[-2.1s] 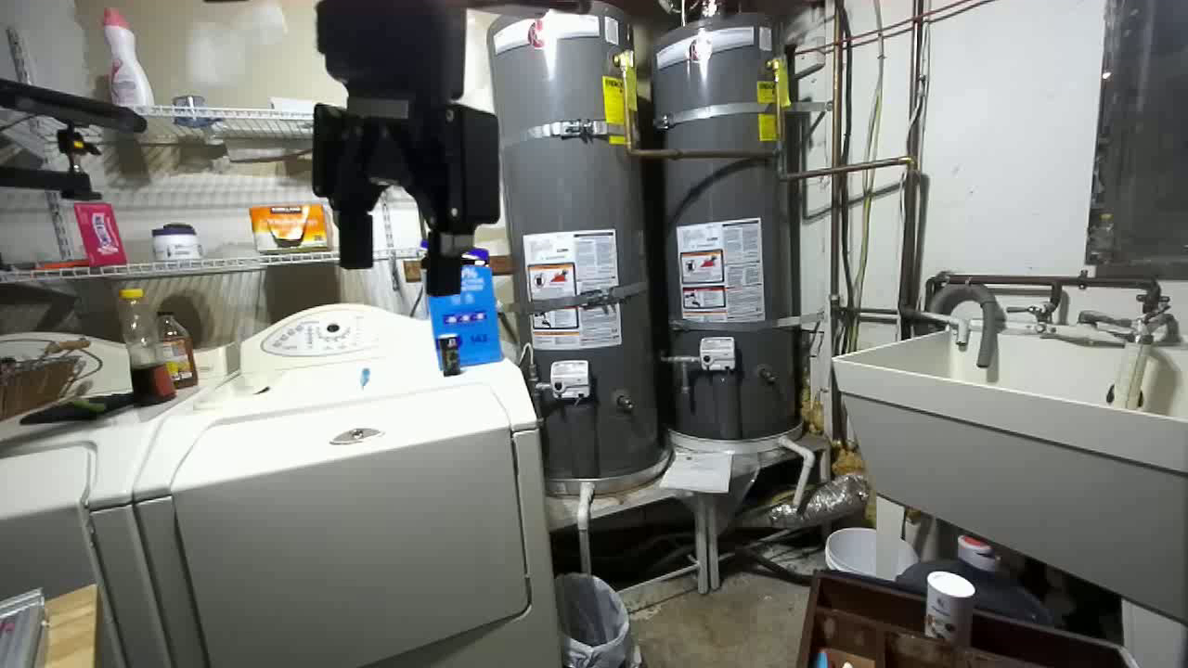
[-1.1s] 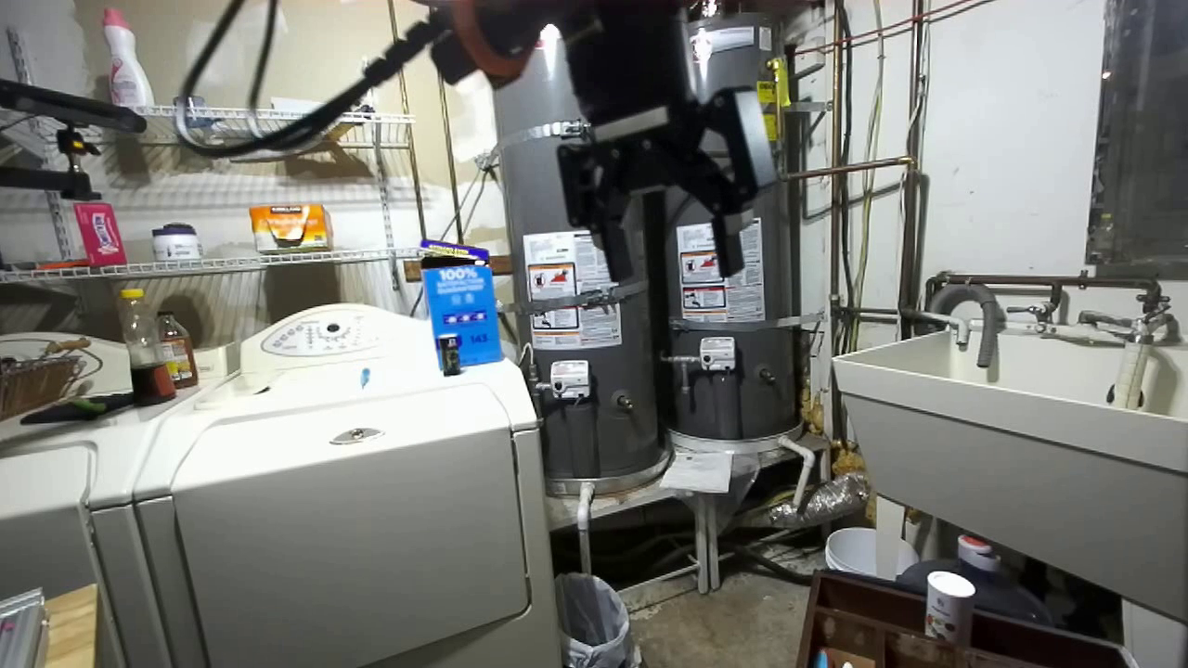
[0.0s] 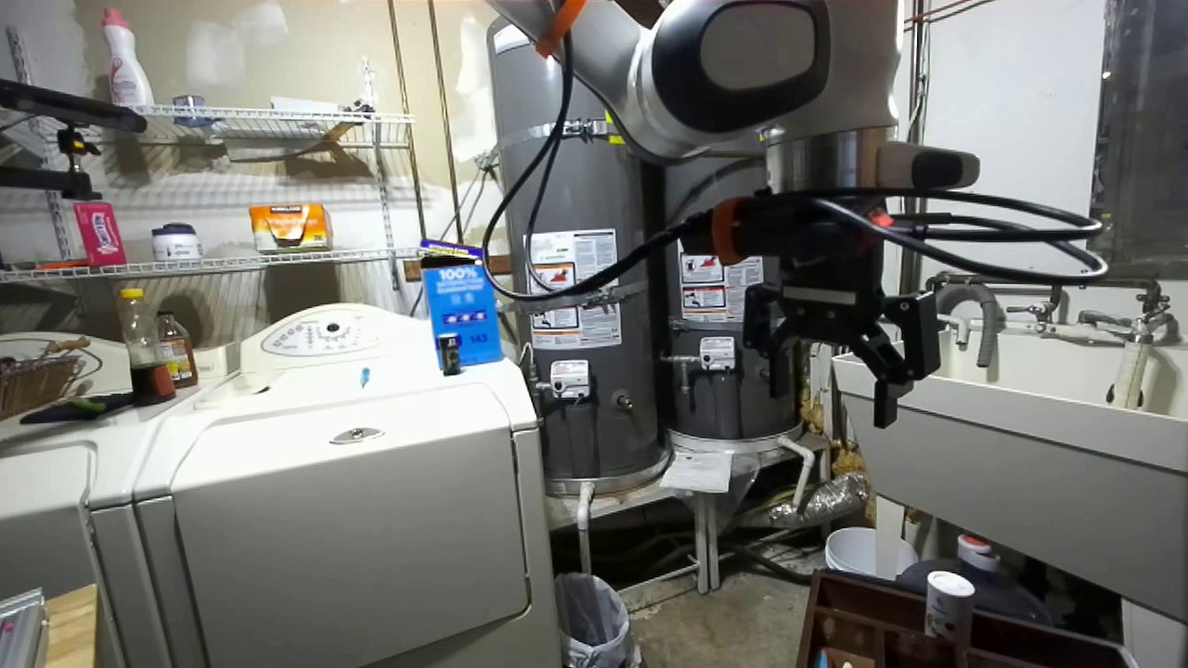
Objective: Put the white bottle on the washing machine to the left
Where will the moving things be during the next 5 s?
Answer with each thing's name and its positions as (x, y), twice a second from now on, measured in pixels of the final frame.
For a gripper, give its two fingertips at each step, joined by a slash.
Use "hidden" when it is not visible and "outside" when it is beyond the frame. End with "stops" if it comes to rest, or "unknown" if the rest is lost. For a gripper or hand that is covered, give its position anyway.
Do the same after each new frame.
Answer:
gripper: (881, 424)/(784, 398) (915, 453)/(812, 431) (969, 526)/(865, 500) (975, 539)/(871, 509) (1005, 599)/(894, 573) (1059, 605)/(942, 580) (1038, 584)/(928, 562) (1000, 585)/(901, 564) (998, 608)/(901, 585) (1009, 614)/(912, 588) (975, 590)/(929, 575)

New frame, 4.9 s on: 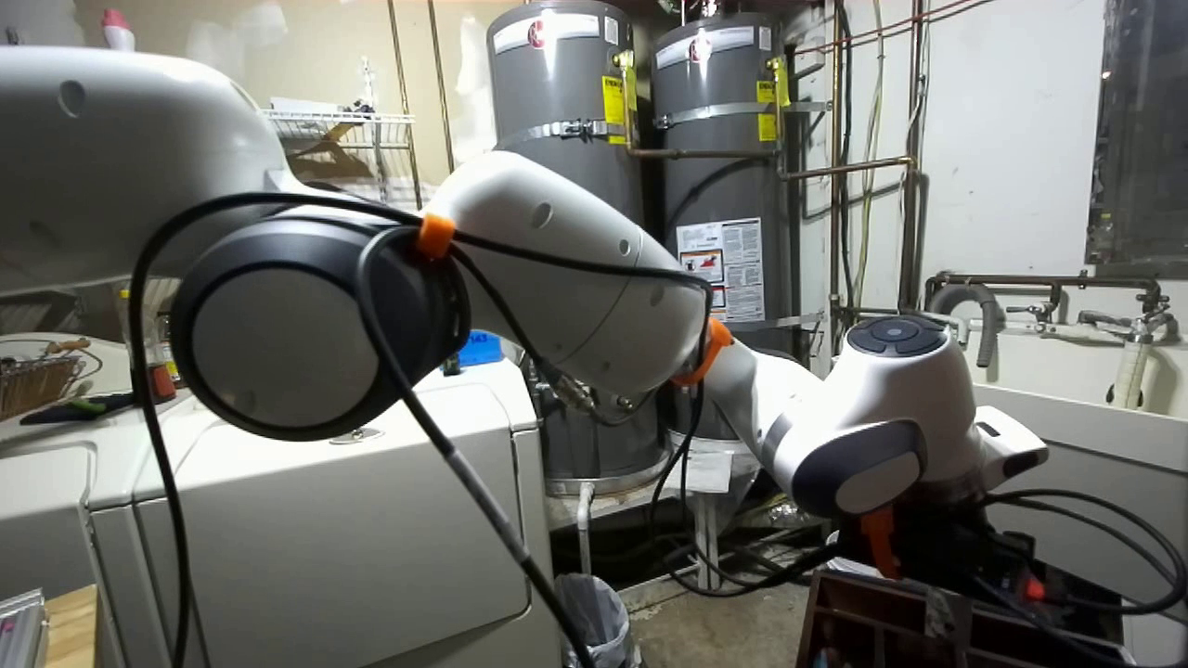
small white cylindrical bottle: (947, 610) (941, 612) (973, 573) (907, 438) (772, 367) (694, 369) (694, 373) (628, 334) (577, 318) (553, 315) (532, 299)
gripper: (988, 595)/(927, 577) (967, 586)/(924, 571) (995, 540)/(949, 532) (930, 413)/(893, 417) (779, 344)/(754, 350) (698, 346)/(676, 352) (698, 349)/(676, 355) (633, 317)/(616, 325) (570, 296)/(556, 305) (543, 300)/(529, 311) (531, 279)/(516, 290)

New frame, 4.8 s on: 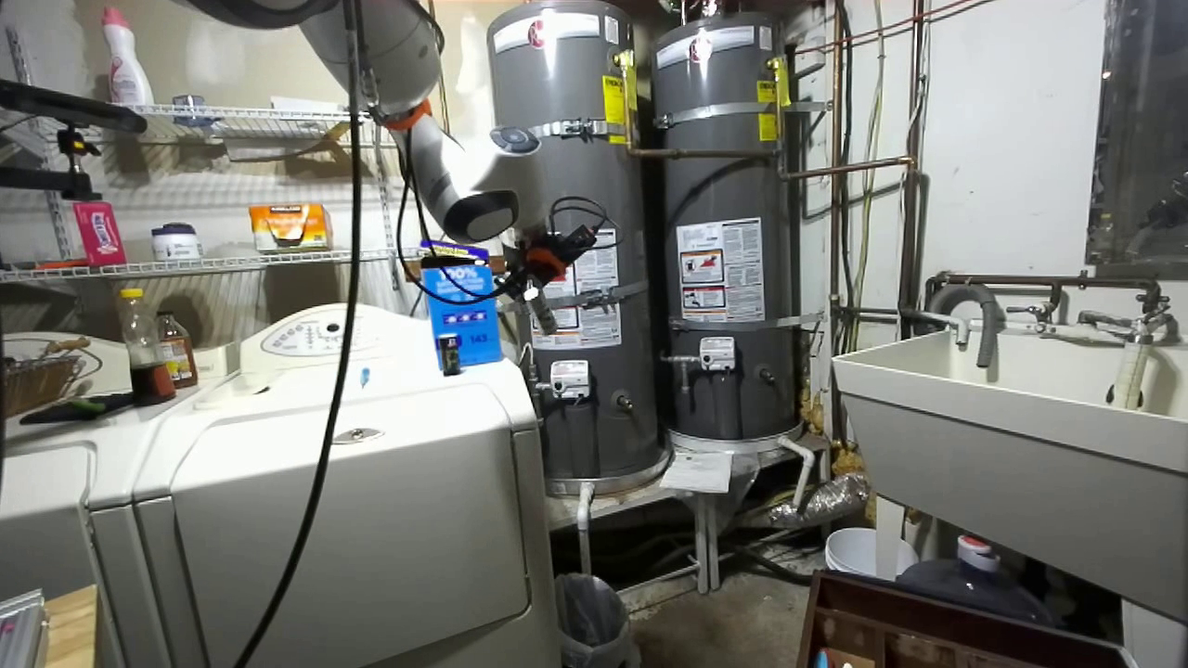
small white cylindrical bottle: (542, 312) (518, 279) (471, 274) (432, 271) (412, 275) (397, 294) (378, 297) (341, 304) (327, 313) (314, 325) (302, 337)
gripper: (536, 292)/(521, 303) (515, 254)/(499, 265) (458, 258)/(441, 267) (427, 250)/(412, 260) (410, 259)/(396, 268) (391, 275)/(378, 283) (384, 278)/(370, 285) (333, 286)/(319, 292) (316, 294)/(301, 299) (322, 308)/(306, 311) (302, 319)/(285, 320)

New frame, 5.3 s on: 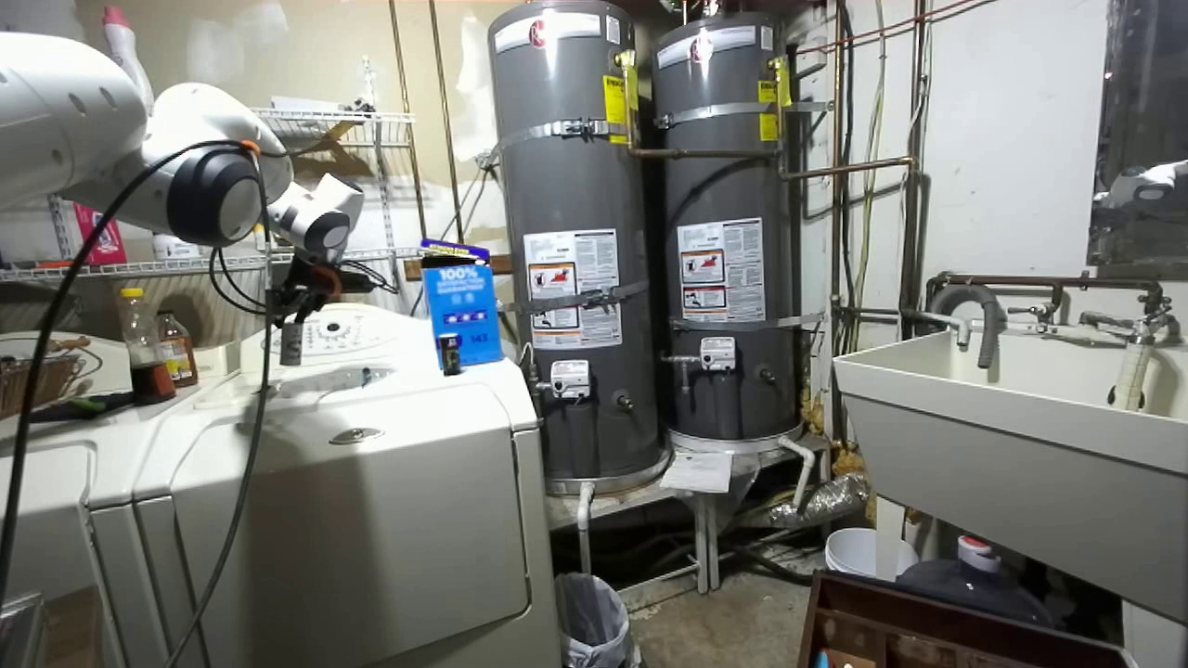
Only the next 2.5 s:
small white cylindrical bottle: (291, 343) (299, 359) (305, 368) stops
gripper: (296, 325)/(278, 326) (304, 341)/(286, 343) (309, 348)/(291, 350) (313, 348)/(295, 351) (321, 343)/(293, 347) (334, 315)/(295, 323)

